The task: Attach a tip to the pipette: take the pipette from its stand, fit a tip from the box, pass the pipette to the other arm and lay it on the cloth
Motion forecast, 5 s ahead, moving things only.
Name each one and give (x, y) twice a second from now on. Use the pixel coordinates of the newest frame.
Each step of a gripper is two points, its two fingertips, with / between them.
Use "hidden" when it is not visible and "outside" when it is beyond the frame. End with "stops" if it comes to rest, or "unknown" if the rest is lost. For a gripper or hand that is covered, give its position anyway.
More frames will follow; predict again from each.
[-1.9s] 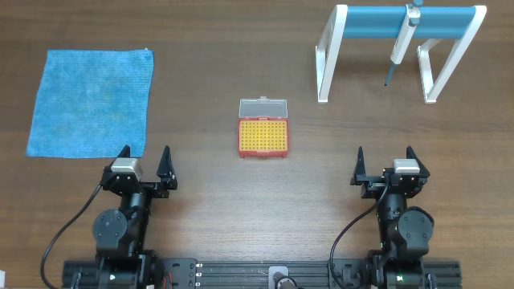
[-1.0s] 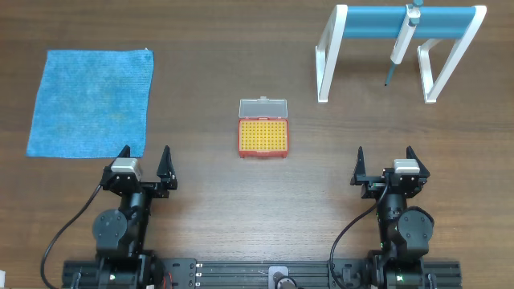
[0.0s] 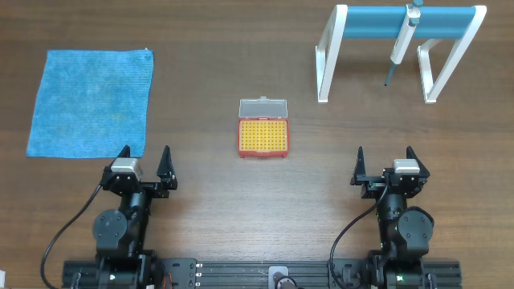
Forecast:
white and blue pipette: (405, 37) (405, 37) (405, 37) (405, 37) (405, 37) (405, 37) (402, 37) (400, 36) (397, 39) (340, 111) (300, 111)
robot's right gripper: (361, 148)/(405, 148) (361, 148)/(405, 148) (368, 140)/(410, 143) (382, 69)/(423, 74) (373, 51)/(411, 55) (373, 48)/(412, 50) (390, 49)/(394, 49) (390, 48)/(394, 49) (388, 49)/(392, 49) (318, 106)/(322, 103) (283, 133)/(286, 130)

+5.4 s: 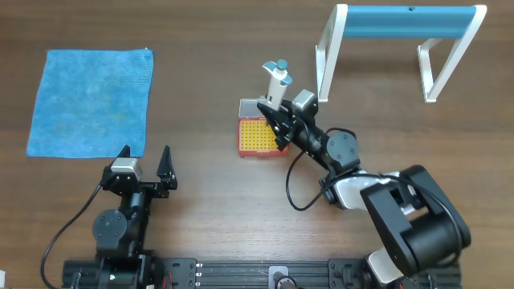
white and blue pipette: (275, 93) (266, 92) (264, 96) (261, 100) (263, 102) (263, 103) (262, 105) stops
robot's right gripper: (261, 100)/(264, 98) (254, 103)/(257, 100) (254, 104)/(256, 101) (252, 108)/(255, 105) (253, 110)/(256, 107) (254, 111)/(257, 108) (254, 113)/(256, 110) (252, 116)/(255, 113) stops

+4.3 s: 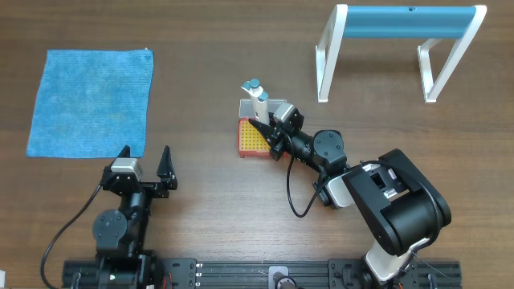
white and blue pipette: (260, 107) (259, 107) (258, 107) (260, 105) (263, 103) (264, 103) (261, 114) (260, 117) (263, 110) (267, 102) (268, 99)
yellow pipette tip: hidden hidden hidden hidden hidden (269, 140) (270, 156) (270, 167) (268, 169) (266, 171) (264, 173)
robot's left gripper: (129, 143)/(165, 144) (129, 143)/(165, 144) (129, 143)/(165, 144) (129, 143)/(165, 144) (129, 143)/(165, 144) (129, 143)/(165, 144) (129, 143)/(165, 144) (129, 143)/(165, 144) (176, 153)/(185, 151) (189, 138)/(187, 137) (238, 72)/(237, 80)
robot's right gripper: (252, 116)/(255, 113) (252, 117)/(255, 114) (251, 117)/(254, 114) (252, 119)/(255, 116) (251, 113)/(254, 109) (252, 110)/(254, 106) (245, 145)/(247, 141) (250, 137)/(251, 133) (253, 127)/(255, 123) stops

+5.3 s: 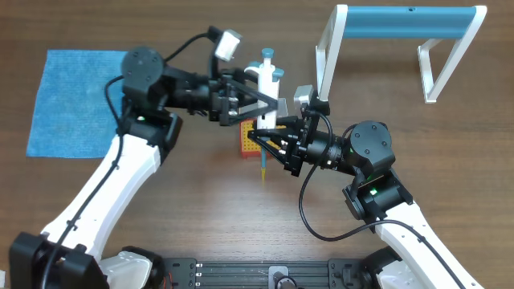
white and blue pipette: (267, 101) (266, 105) (215, 122) (147, 107) (79, 93) (81, 87) (96, 94) stops
yellow pipette tip: (263, 174) (263, 184) (230, 189) hidden hidden hidden hidden hidden hidden (82, 149) hidden
robot's left gripper: (279, 87)/(276, 101) (287, 88)/(286, 90) (221, 95)/(224, 92) (87, 116)/(94, 112) (63, 80)/(70, 78) (82, 65)/(89, 66) (99, 74)/(105, 74) (92, 74)/(112, 74) (44, 30)/(84, 25) (50, 78)/(109, 78) (109, 176)/(153, 178)
robot's right gripper: (250, 130)/(252, 127) (249, 136)/(250, 133) (284, 131)/(290, 115) (332, 102)/(349, 104) (370, 105)/(402, 118) (352, 110)/(384, 121) (351, 110)/(382, 122) (351, 109)/(382, 122) (354, 79)/(387, 90) (374, 137)/(419, 135) (375, 164)/(420, 160)

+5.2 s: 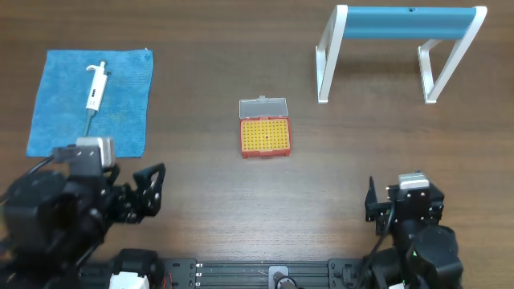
robot's left gripper: (120, 162)/(161, 162) (130, 138)/(169, 137) (111, 127)/(153, 130) (125, 143)/(161, 143) stops
robot's right gripper: (373, 179)/(415, 175) (372, 194)/(412, 188) (373, 193)/(413, 188) (373, 193)/(413, 188) (373, 193)/(413, 188) (377, 192)/(418, 189) (366, 141)/(407, 135) (358, 152)/(395, 147) stops

